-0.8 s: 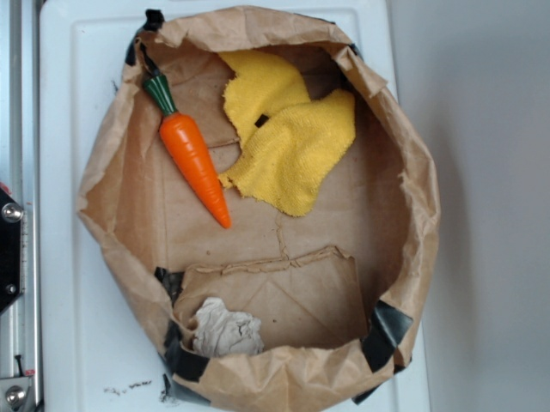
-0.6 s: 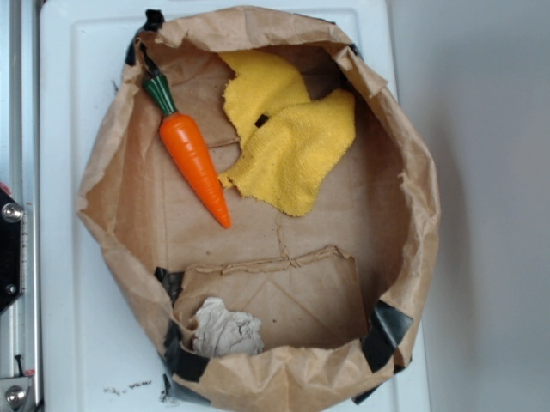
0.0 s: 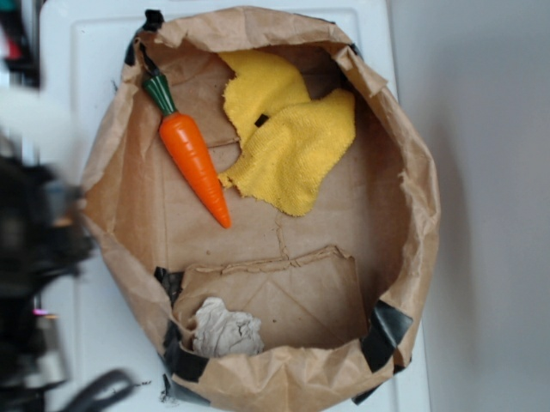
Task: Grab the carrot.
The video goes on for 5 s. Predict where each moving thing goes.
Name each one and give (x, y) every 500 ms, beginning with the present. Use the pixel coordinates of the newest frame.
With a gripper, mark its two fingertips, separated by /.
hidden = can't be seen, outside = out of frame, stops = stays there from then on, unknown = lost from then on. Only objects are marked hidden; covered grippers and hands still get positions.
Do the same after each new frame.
orange toy carrot: (187, 153) (187, 153) (187, 153) (187, 153) (187, 153) (187, 153) (187, 153) (187, 153) (187, 153) (190, 154) (199, 151)
black robot gripper: (50, 350)/(47, 223) (103, 300)/(38, 187) (136, 274)/(53, 175) (235, 248)/(159, 170) (258, 225)/(182, 157) (250, 205)/(171, 140) (247, 191)/(167, 133) (272, 182)/(187, 142) (293, 183)/(181, 173) (284, 172)/(169, 177) (267, 161)/(165, 167)

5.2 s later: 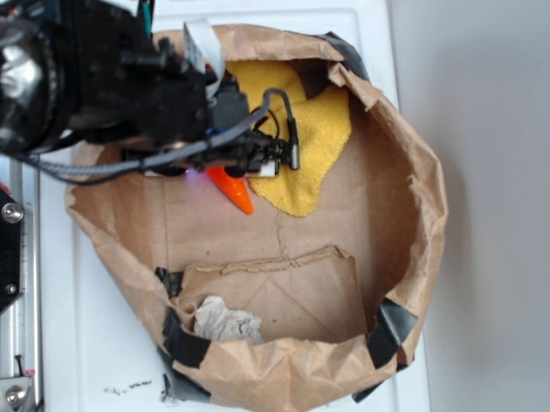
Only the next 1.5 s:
orange toy carrot: (204, 147) (203, 146) (199, 143) (181, 145)
yellow cloth: (286, 132) (285, 132) (280, 134) (277, 139)
black robot gripper: (261, 167)/(162, 167) (252, 173)/(165, 163) (231, 176)/(167, 170) (205, 190)/(151, 179)

